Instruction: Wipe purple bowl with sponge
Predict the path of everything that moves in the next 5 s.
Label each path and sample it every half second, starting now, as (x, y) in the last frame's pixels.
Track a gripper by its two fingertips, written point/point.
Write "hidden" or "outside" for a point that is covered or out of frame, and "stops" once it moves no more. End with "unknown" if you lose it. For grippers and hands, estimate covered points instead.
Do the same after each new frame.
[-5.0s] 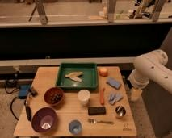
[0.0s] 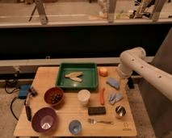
robot's right gripper: (121, 88)/(114, 73) (120, 88)/(114, 73) (119, 88)/(113, 73) (118, 89)/(112, 74) (118, 89)/(112, 75) (118, 90)/(111, 76) (117, 91)/(111, 77) (117, 92)/(111, 78) (118, 93)/(111, 79) (117, 93)/(111, 80) (116, 93)/(111, 82)

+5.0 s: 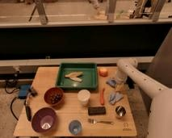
blue sponge: (113, 84) (112, 84) (112, 84) (111, 85) (111, 85) (110, 86) (110, 86) (109, 87) (109, 87) (108, 88) (107, 88)
robot's right gripper: (116, 93)/(111, 82) (115, 90)/(112, 84) (114, 88)/(113, 86) (115, 87)/(114, 86) (115, 86)/(114, 84) (113, 85)/(112, 83) (112, 85)/(111, 83) (111, 86)/(109, 84) (111, 87)/(110, 85) (110, 88)/(109, 86) (111, 89)/(110, 87)

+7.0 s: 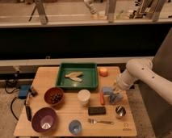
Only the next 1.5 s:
blue sponge: (108, 90) (108, 90) (104, 89) (94, 91)
robot's right gripper: (113, 92)/(112, 90) (113, 92)/(112, 90) (110, 91)/(108, 89) (100, 91)/(99, 89)

